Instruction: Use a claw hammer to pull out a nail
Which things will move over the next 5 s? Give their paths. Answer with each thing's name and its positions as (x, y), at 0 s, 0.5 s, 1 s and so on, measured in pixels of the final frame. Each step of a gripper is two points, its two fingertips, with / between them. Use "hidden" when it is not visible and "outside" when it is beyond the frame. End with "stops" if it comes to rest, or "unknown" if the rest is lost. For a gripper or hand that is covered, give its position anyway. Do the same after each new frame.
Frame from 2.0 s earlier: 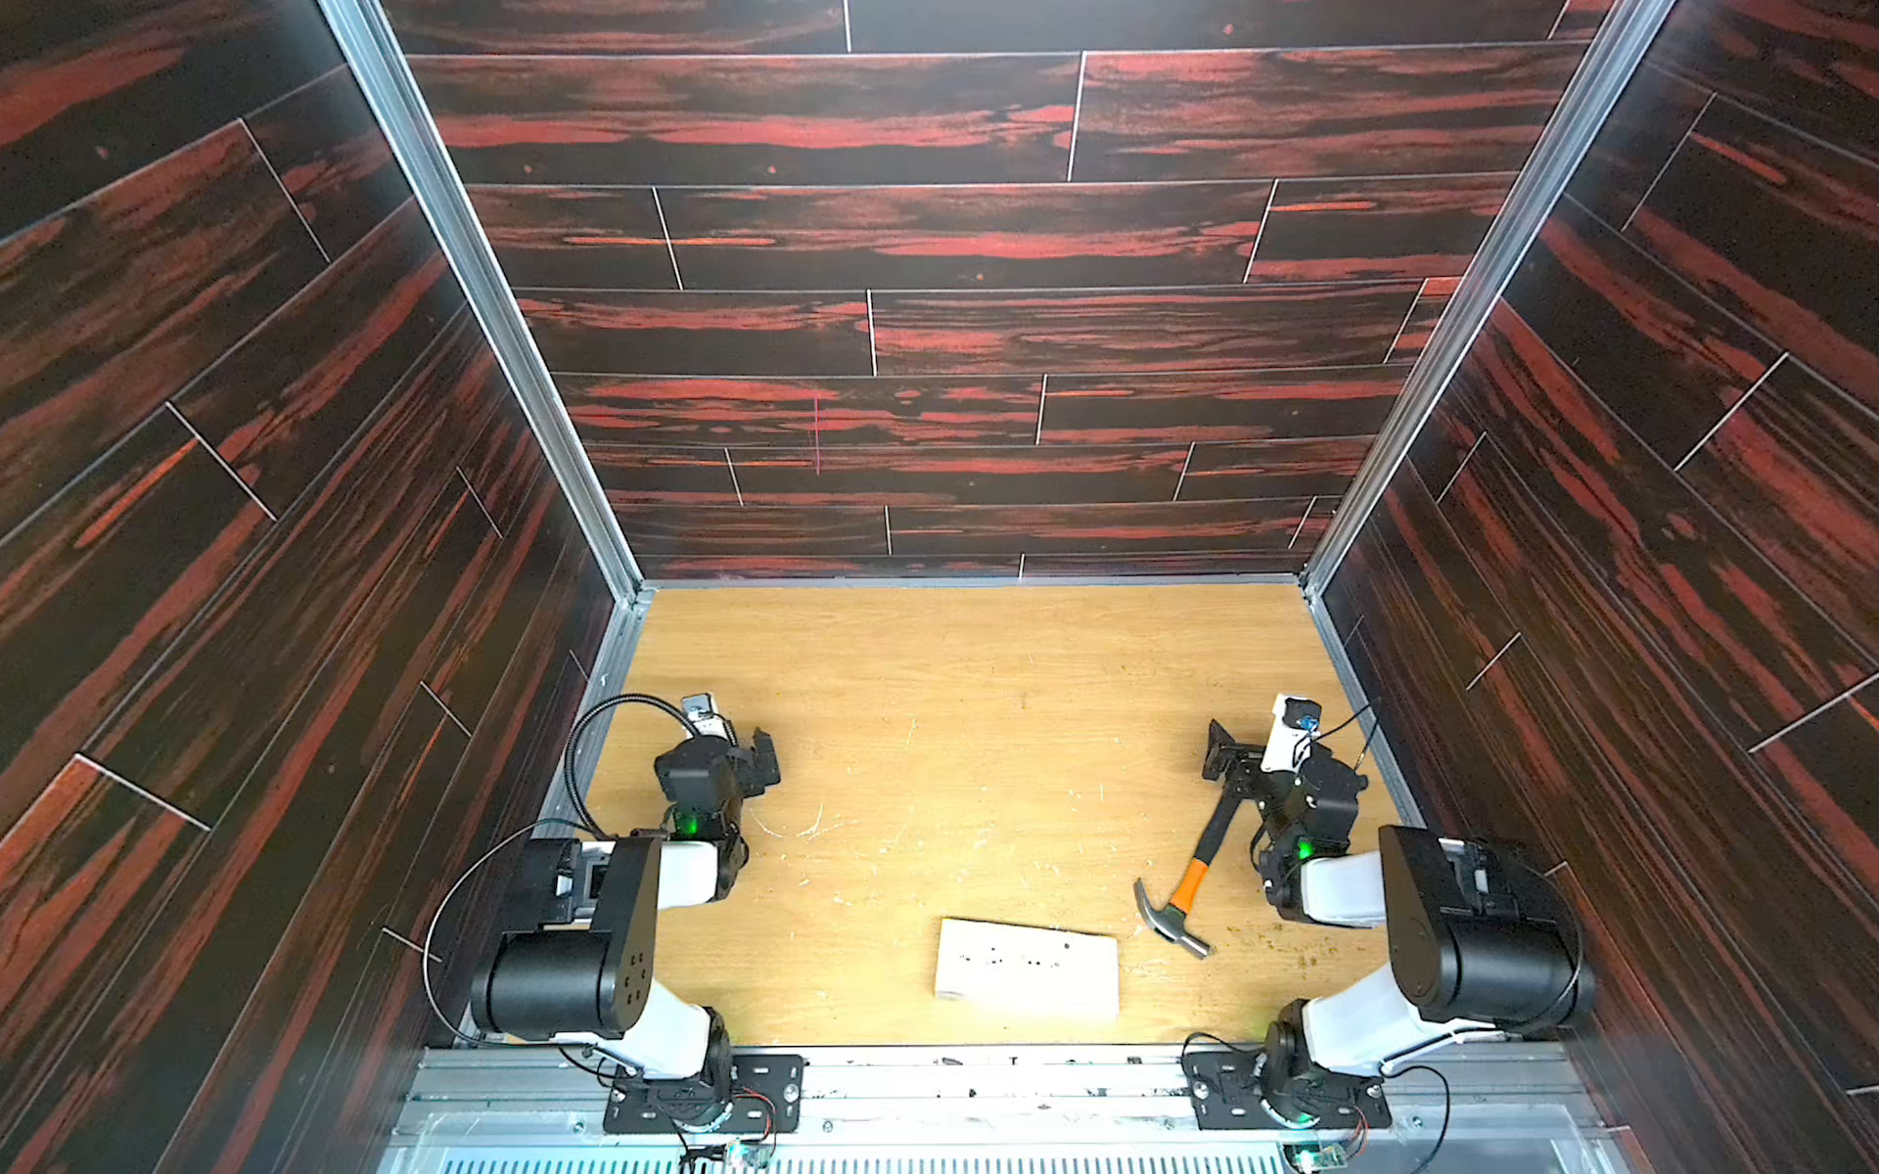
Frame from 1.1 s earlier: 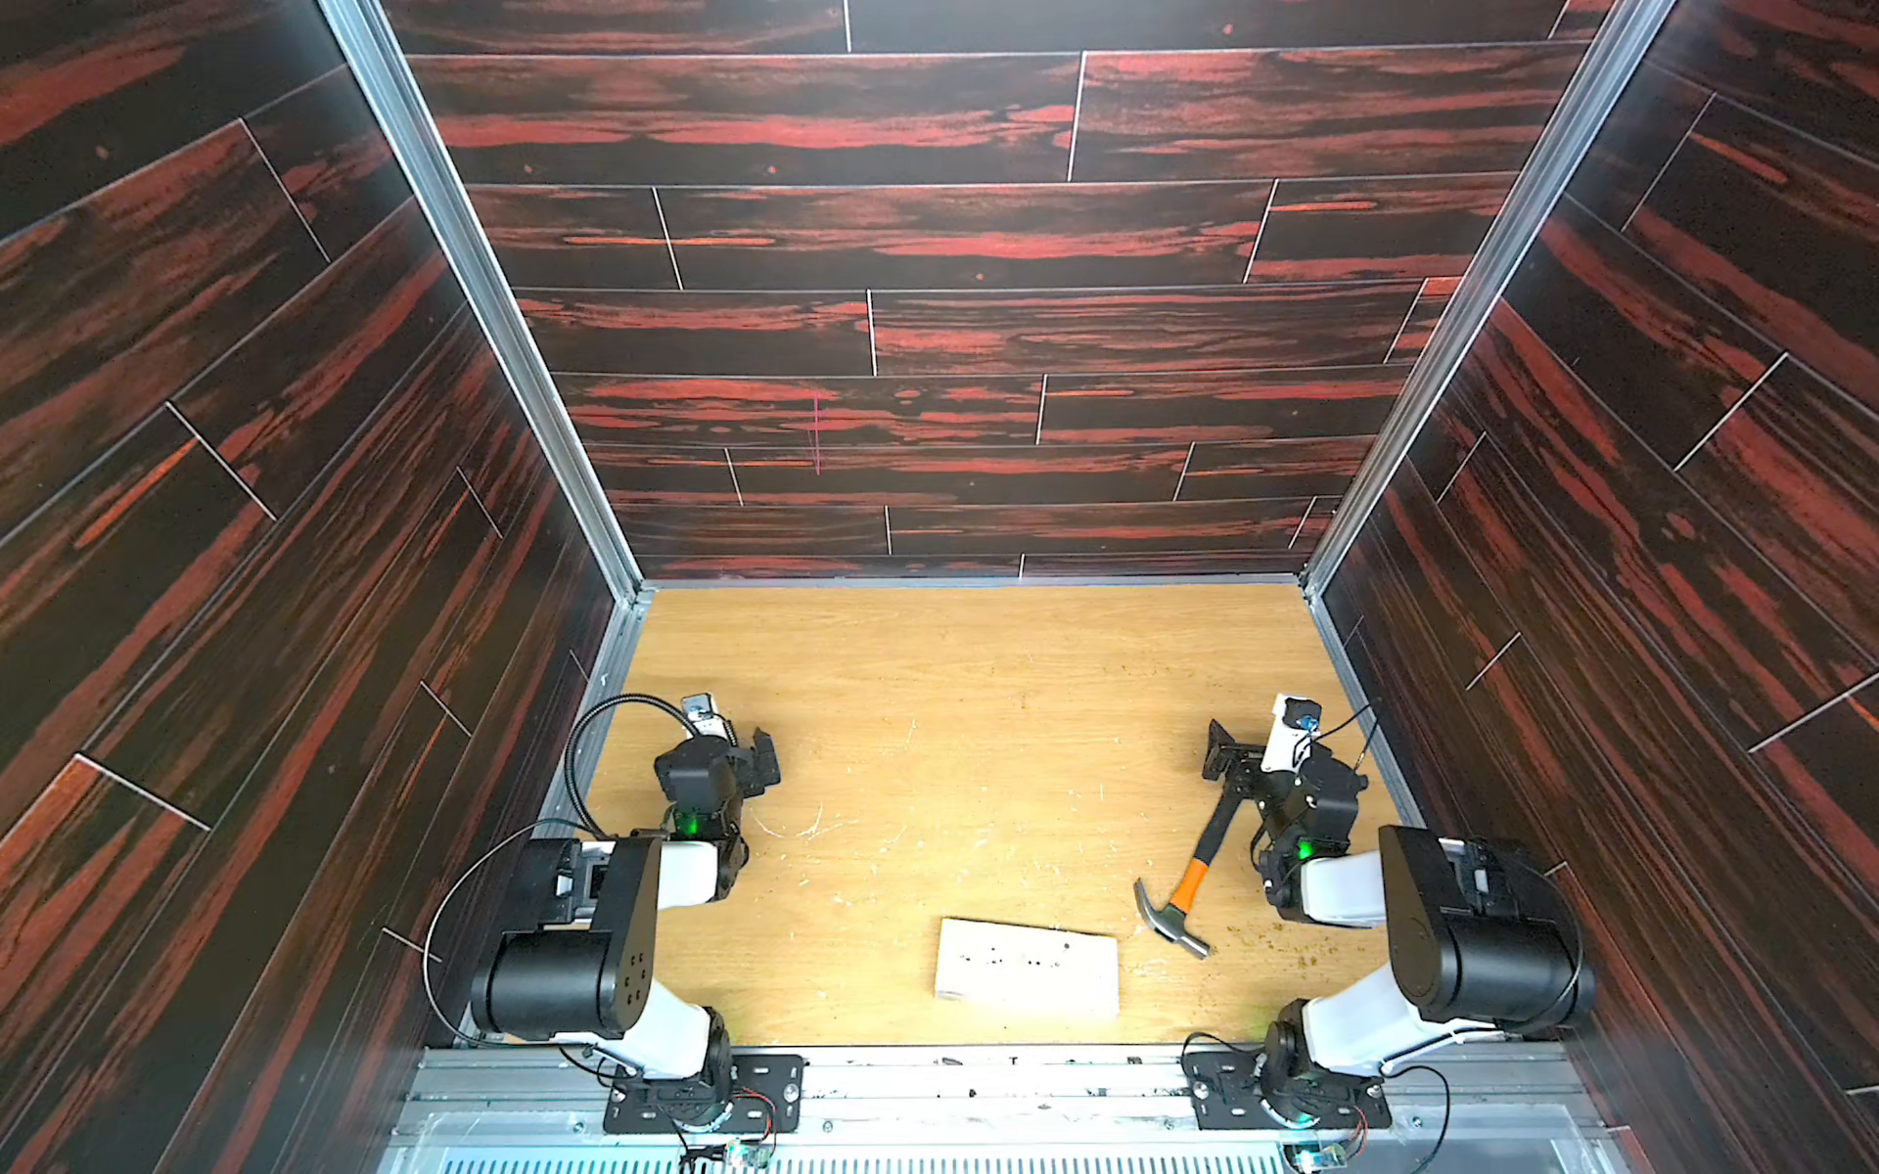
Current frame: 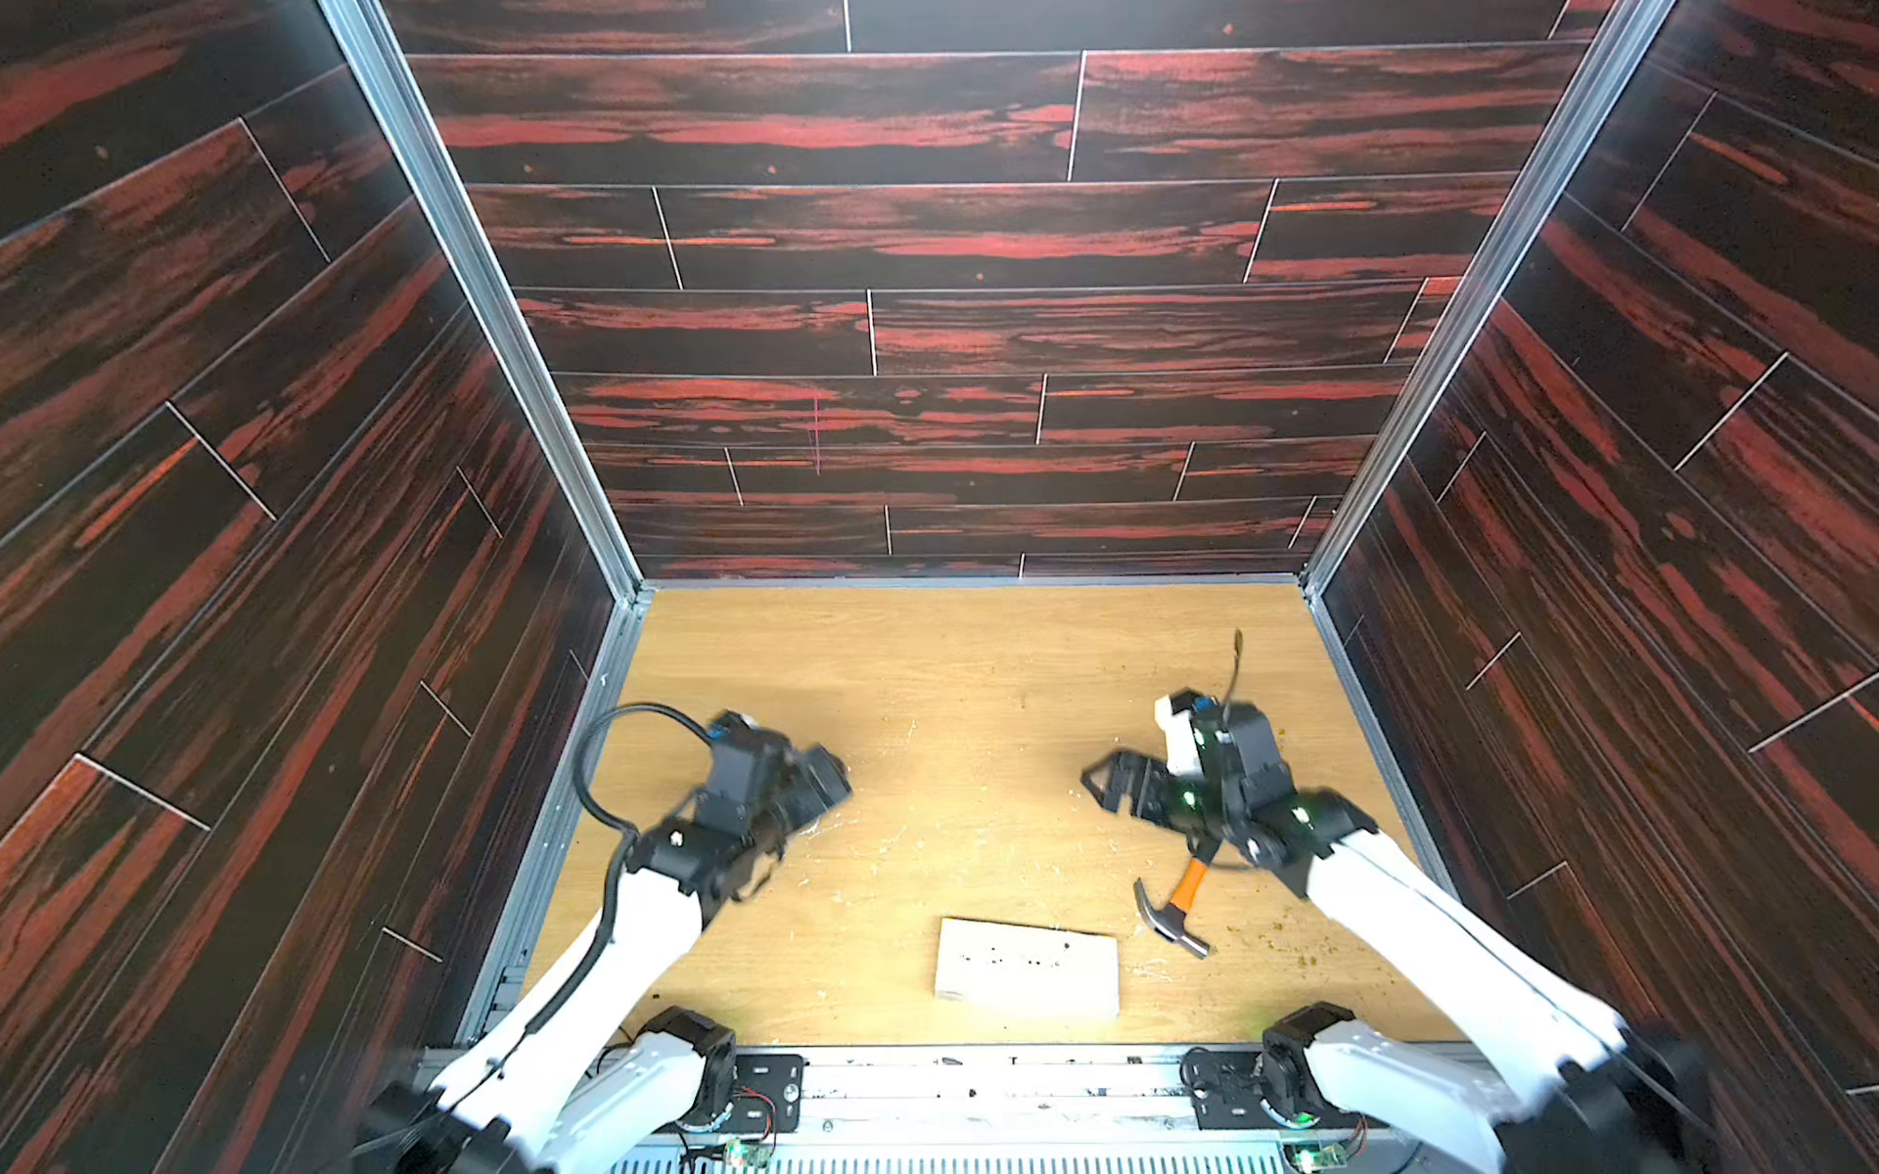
pale wooden block: (1028, 966) (1028, 966) (1025, 966) (1012, 943) (1004, 904) (999, 860) (1006, 770) (998, 743) stops
thin metal nail: (1066, 951) (1066, 951) (1061, 951) (1047, 926) (1037, 883) (1028, 836) (1033, 744) (1025, 716) stops
robot's left gripper: (778, 806)/(838, 766) (869, 927)/(908, 911) (911, 962)/(948, 954) (923, 947)/(948, 941) (905, 914)/(919, 908) (916, 849)/(923, 844) (930, 760)/(936, 755) (909, 755)/(929, 735) (855, 767)/(899, 733) (863, 786)/(916, 759) (865, 783)/(918, 757)
robot's right gripper: (1085, 780)/(1143, 798) (1095, 931)/(1146, 950) (1079, 978)/(1116, 993) (1070, 962)/(1097, 972) (1057, 905)/(1080, 916) (1056, 847)/(1076, 858) (1058, 749)/(1075, 760) (1051, 710)/(1078, 727) (1174, 763)/(1235, 805) (1193, 832)/(1230, 858) (1188, 840)/(1218, 859)

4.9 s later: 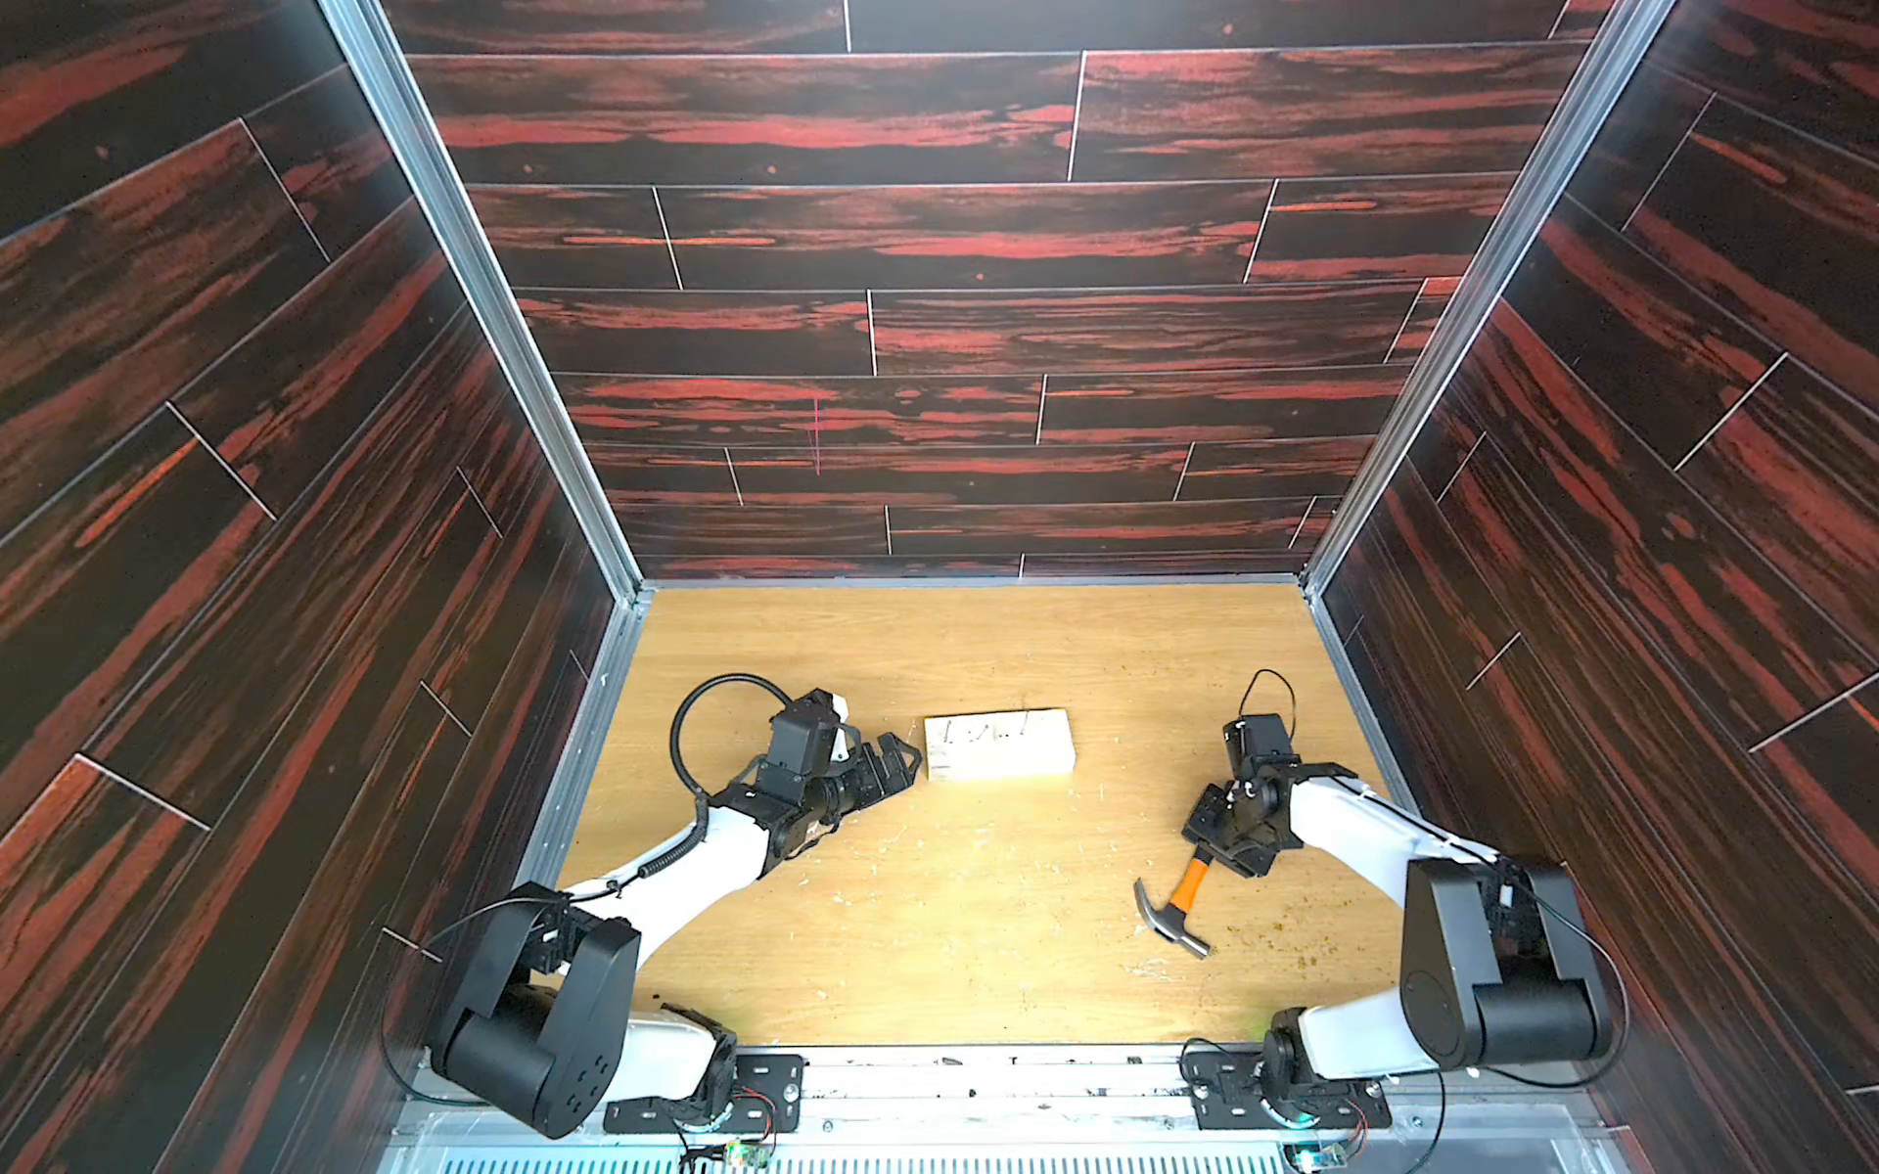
orange and black claw hammer: (1195, 872) (1180, 862) (1136, 813) (1120, 807) (1097, 810) (1090, 810) (1083, 807) (1046, 787) (1049, 788) (1052, 797) (1036, 807)
robot's left gripper: (865, 783)/(918, 757) (874, 784)/(927, 759) (929, 785)/(984, 780) (1041, 814)/(1081, 833) (1076, 818)/(1103, 831) (1090, 819)/(1099, 823) (1081, 819)/(1090, 823) (1046, 789)/(1055, 793) (1053, 798)/(1060, 802) (1058, 808)/(1065, 813) (1017, 773)/(1047, 790)
robot's right gripper: (1189, 838)/(1219, 858) (1185, 837)/(1201, 846) (1132, 789)/(1147, 793) (1114, 785)/(1129, 788) (1093, 789)/(1106, 793) (1085, 788)/(1096, 793) (1089, 763)/(1114, 772) (1084, 774)/(1108, 757) (1039, 737)/(1045, 721) (1029, 738)/(1032, 732) (1040, 738)/(1046, 736)

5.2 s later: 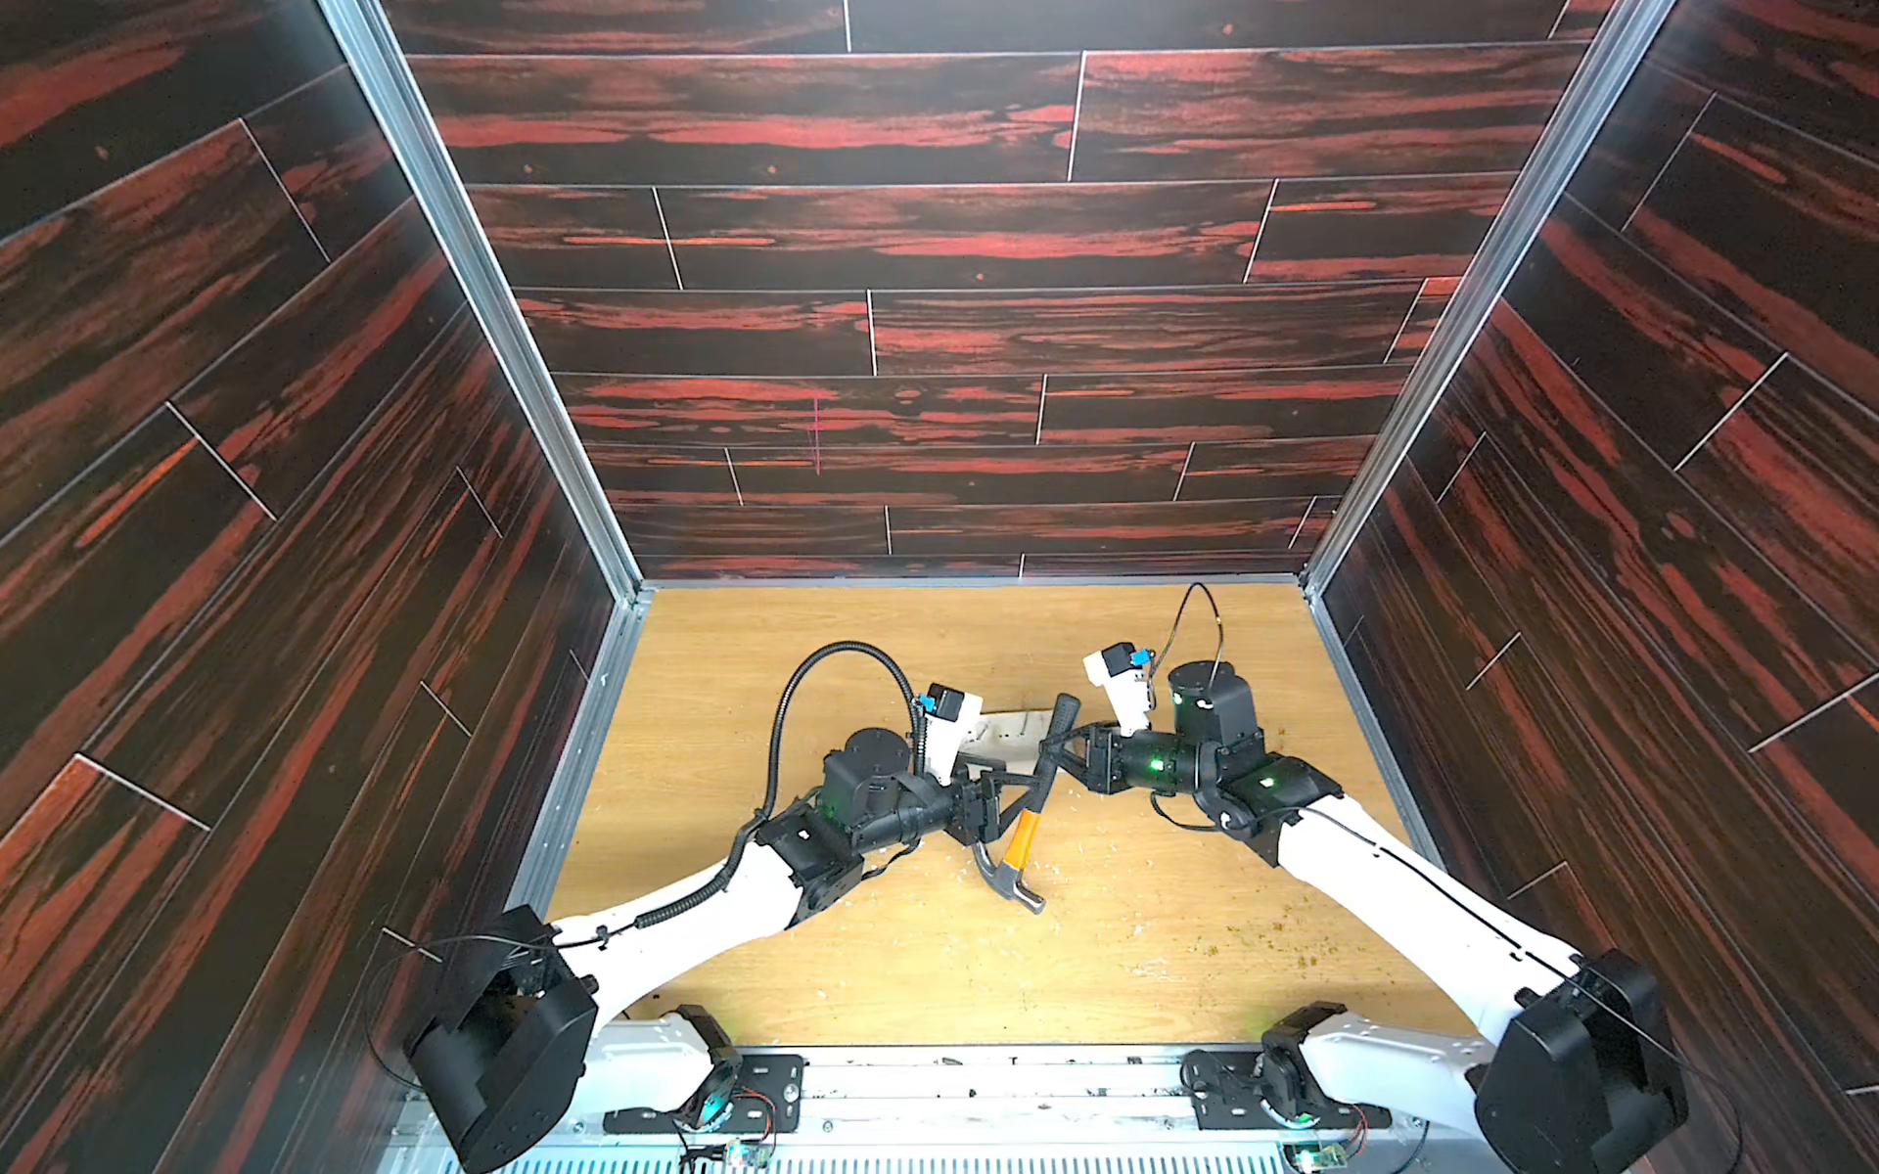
orange and black claw hammer: (1030, 810) (1026, 803) (1021, 800) (1016, 798) (1018, 798) (1024, 798) (1067, 786) (1070, 742) (1053, 726) (1043, 705) (1046, 707)
robot's left gripper: (1006, 767)/(1039, 784) (1007, 786)/(1040, 802) (1040, 806)/(1050, 812) (1027, 805)/(1038, 810) (1031, 807)/(1041, 813) (1010, 791)/(1040, 805) (895, 752)/(963, 752) (876, 774)/(941, 763) (904, 771)/(956, 758) (914, 774)/(963, 761) (919, 769)/(953, 757)
robot's right gripper: (1041, 747)/(1048, 746) (1041, 742)/(1048, 743) (1039, 736)/(1047, 737) (1028, 698)/(1048, 700) (1017, 700)/(1031, 704) (1031, 697)/(1038, 699) (1086, 683)/(1097, 684) (1077, 653)/(1090, 653) (1057, 642)/(1070, 641) (1041, 624)/(1055, 623) (1047, 630)/(1061, 630)

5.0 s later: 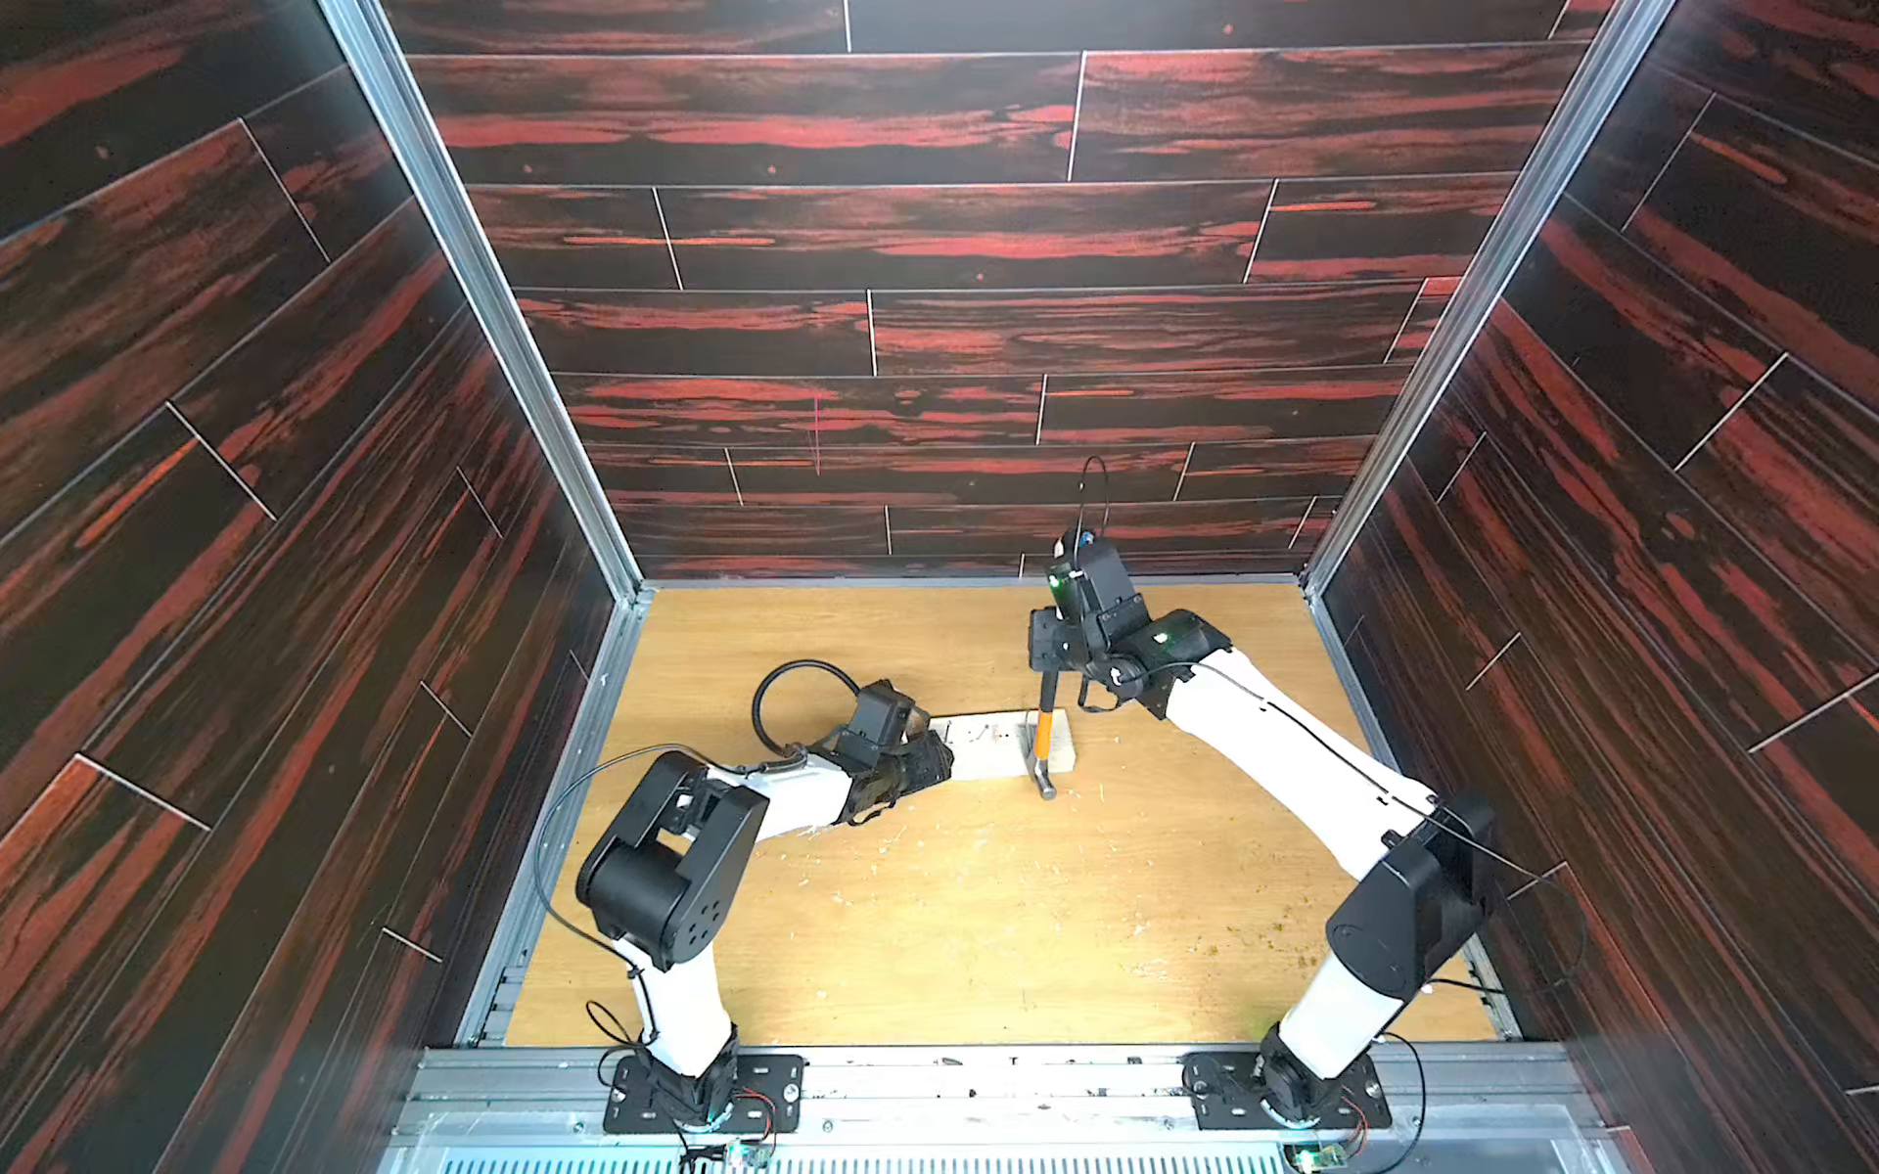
orange and black claw hammer: (1045, 707) (1048, 701) (1049, 689) (1051, 682) (1051, 668) (1051, 666) (1055, 662) (1058, 657) (1060, 655) (1061, 657) (1062, 670)
robot's left gripper: (918, 771)/(953, 758) (930, 760)/(951, 748) (931, 758)/(948, 748) (932, 758)/(947, 747) (932, 757)/(947, 747) (932, 751)/(943, 744) (931, 743)/(940, 738) stops
robot's right gripper: (1046, 629)/(1059, 629) (1055, 618)/(1069, 618) (1057, 617)/(1070, 617) (1057, 608)/(1070, 608) (1057, 591)/(1070, 592) stops

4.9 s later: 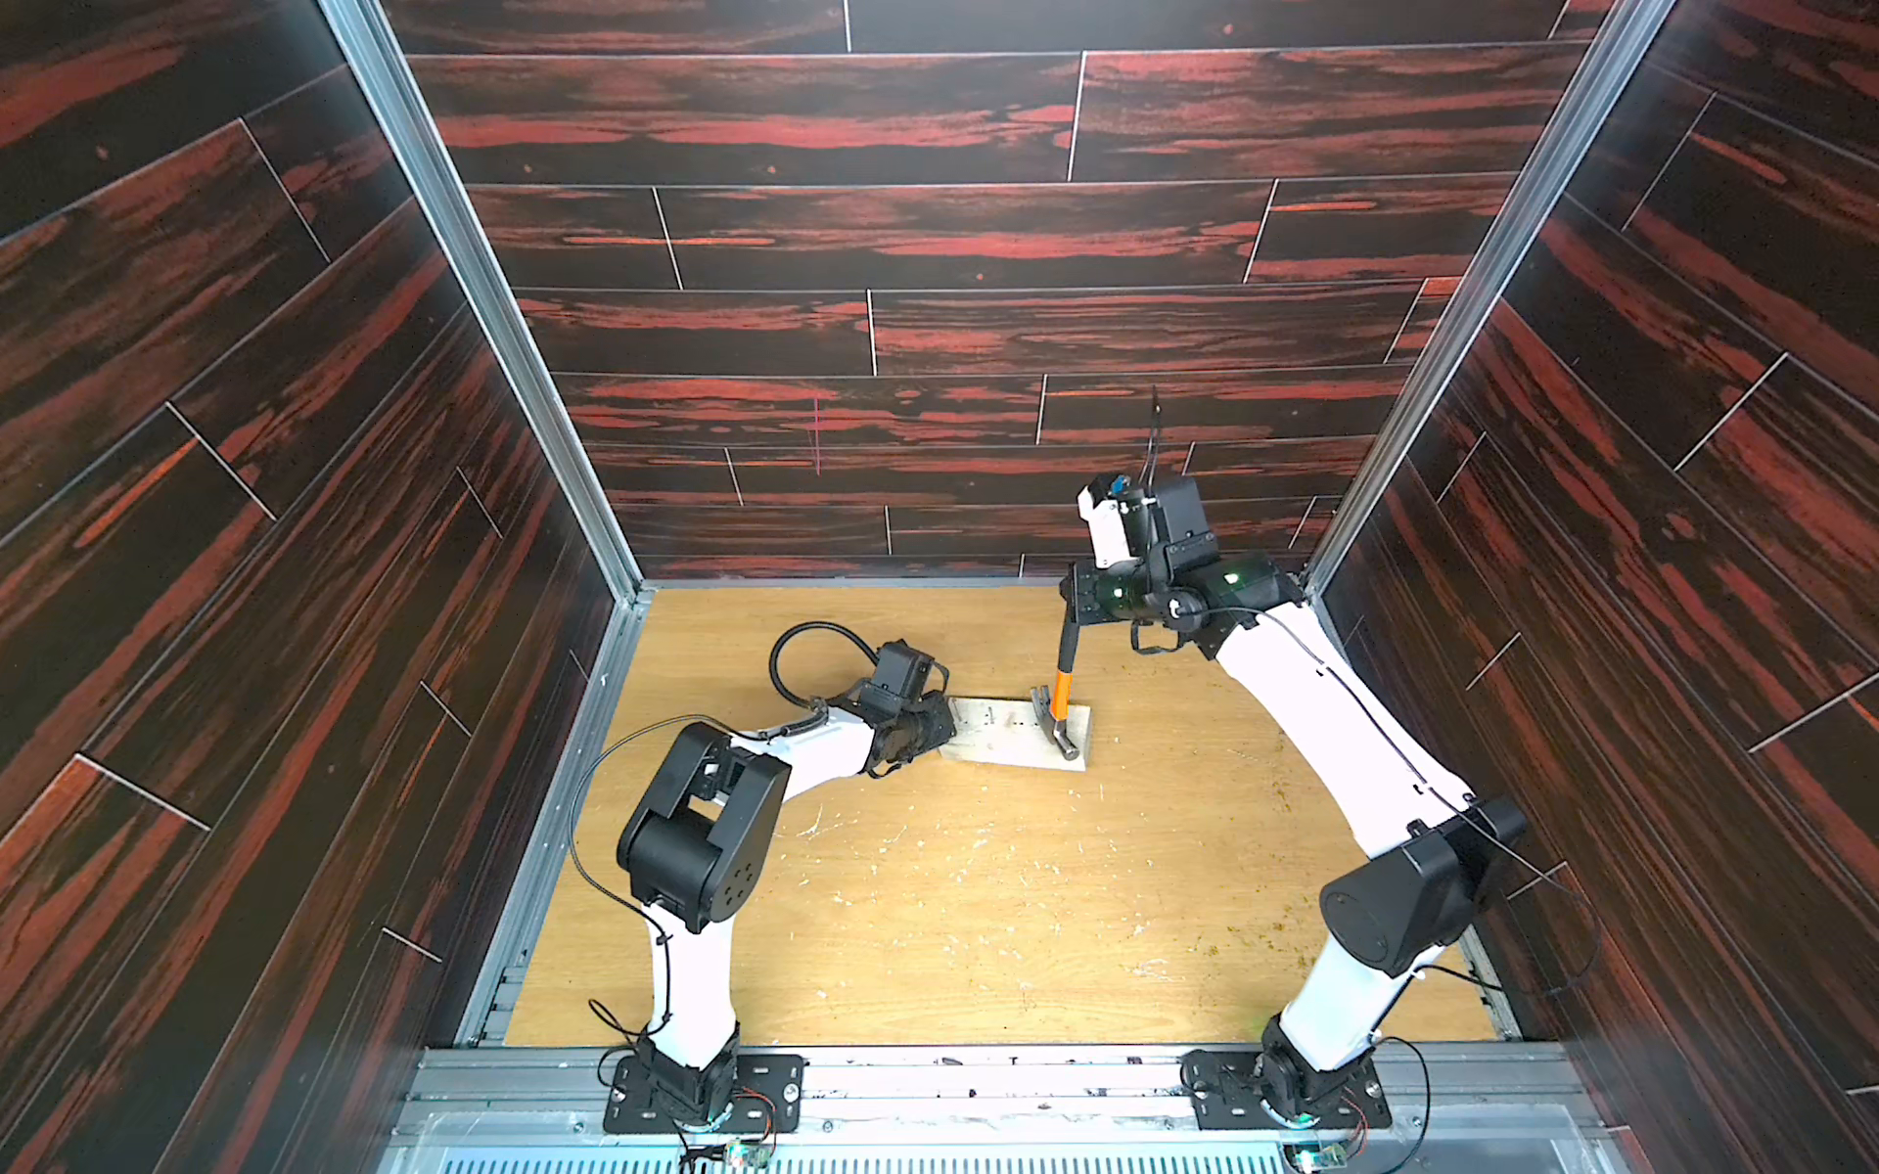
pale wooden block: (1016, 731) (1007, 740) (1004, 737) (989, 731) (978, 737) stops
orange and black claw hammer: (1063, 669) (1060, 675) (1060, 675) (1048, 681) (1042, 693) (1030, 693) (1030, 693) (1033, 653) (1062, 657) (1088, 699) (1080, 736)
thin metal nail: (1039, 704) (1030, 707) (1030, 707) (1019, 710) (1004, 722) (992, 725) (992, 725) (992, 677) (1019, 679) (1021, 729) (995, 775)
robot's left gripper: (937, 736)/(946, 733) (925, 754)/(935, 749) (910, 774)/(932, 764) (976, 762)/(985, 758) (971, 742)/(978, 738) (960, 747)/(966, 743) (967, 737)/(970, 735) (968, 738)/(970, 736) (941, 758)/(953, 750) (936, 718)/(984, 732) (969, 760)/(1005, 805)
robot's right gripper: (1065, 586)/(1077, 585) (1067, 596)/(1079, 596) (1068, 598)/(1081, 597) (1063, 601)/(1075, 602) (1054, 615)/(1066, 616) (1045, 618)/(1056, 619) (1047, 618)/(1058, 619) (1059, 553)/(1070, 555) (1088, 571)/(1099, 574) (1131, 609)/(1142, 611) (1112, 647)/(1120, 649)

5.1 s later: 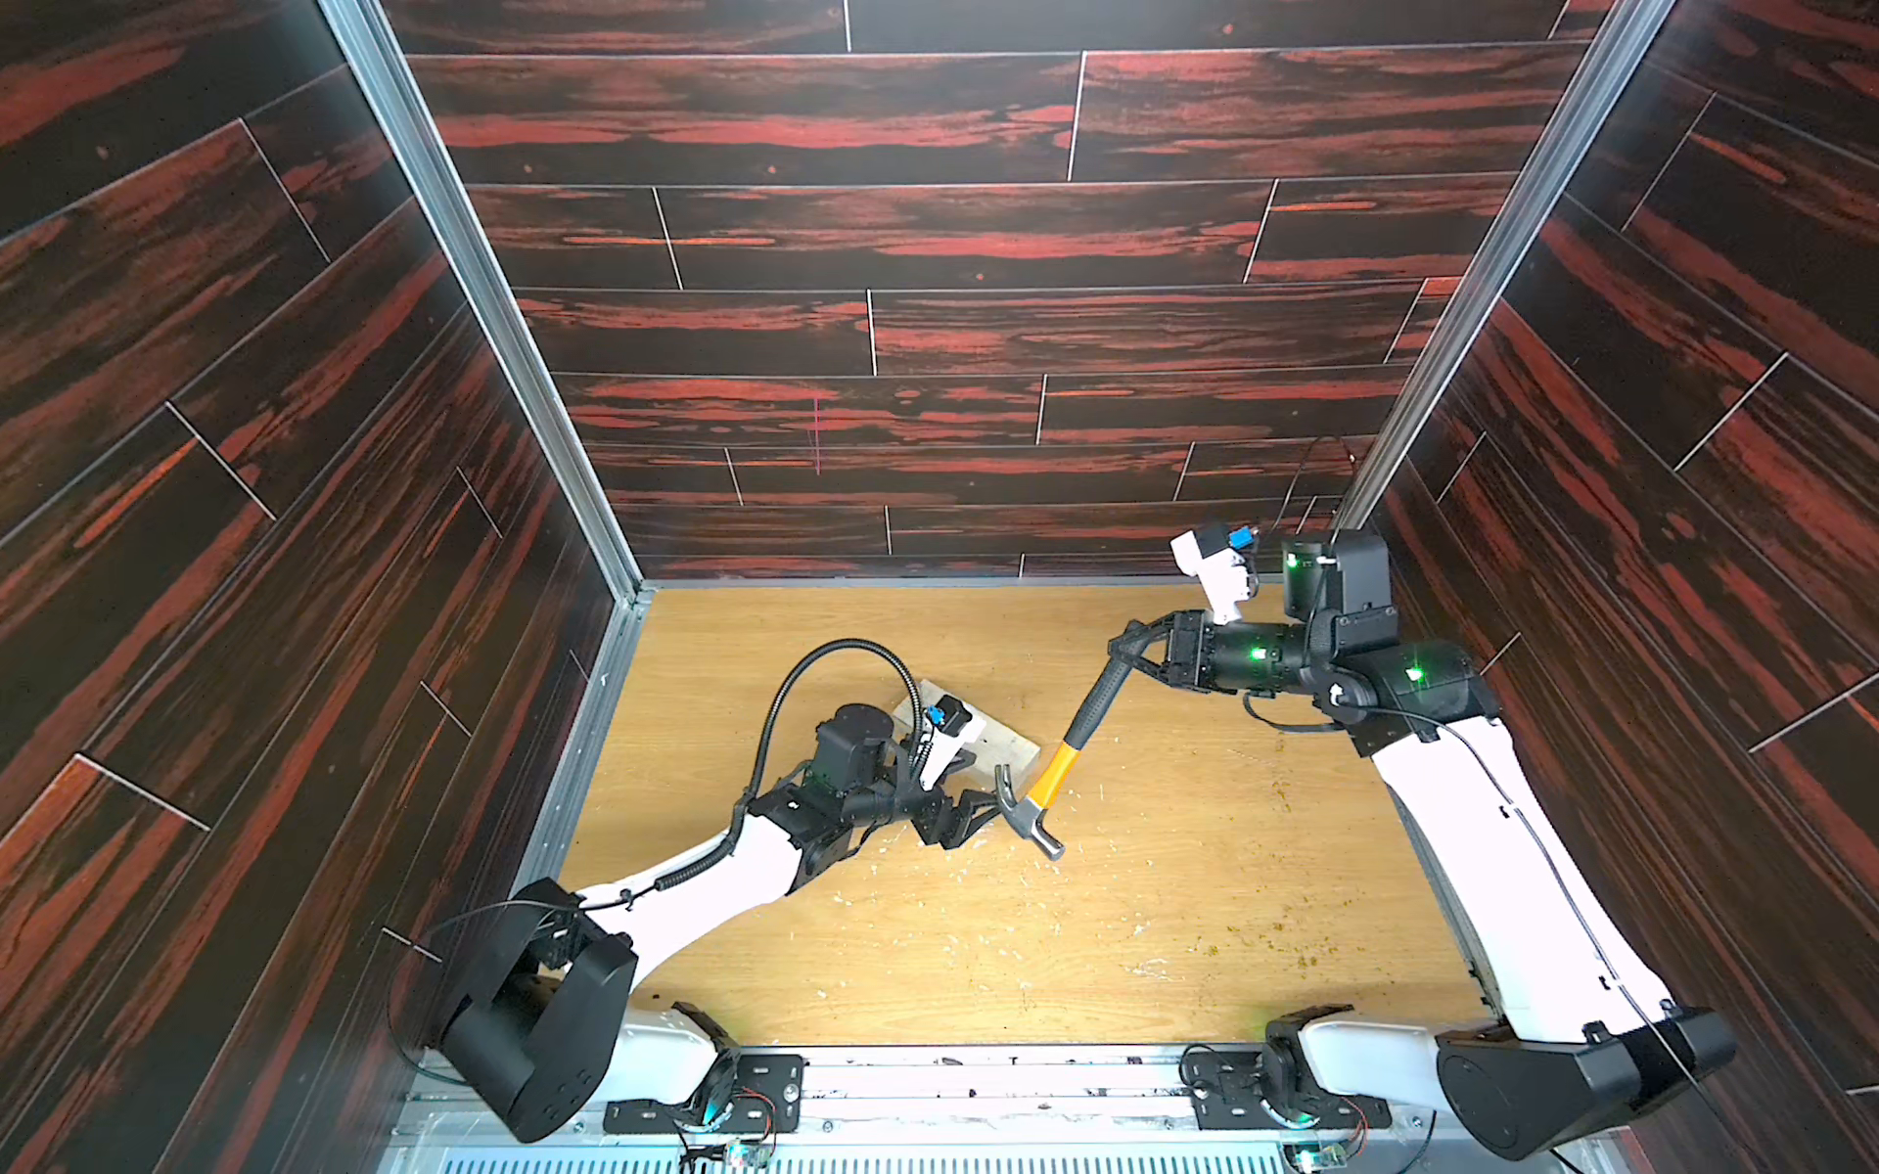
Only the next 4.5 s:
thin metal nail: (989, 784) (984, 782) (942, 781) (875, 781) (853, 783) (834, 772) stops
robot's left gripper: (975, 760)/(1007, 802) (989, 782)/(996, 794) (979, 754)/(980, 755) (849, 718)/(851, 718) (828, 771)/(836, 770) (812, 759)/(843, 755) (854, 727)/(888, 719) (892, 718)/(919, 712) (890, 713)/(916, 710) (875, 677)/(892, 670)
robot's right gripper: (1111, 647)/(1119, 650) (1106, 648)/(1114, 650) (1107, 653)/(1115, 655) (1097, 678)/(1106, 681) (1096, 681)/(1107, 683) (1115, 665)/(1126, 666) (1091, 686)/(1101, 687) (1092, 691)/(1102, 691) stops

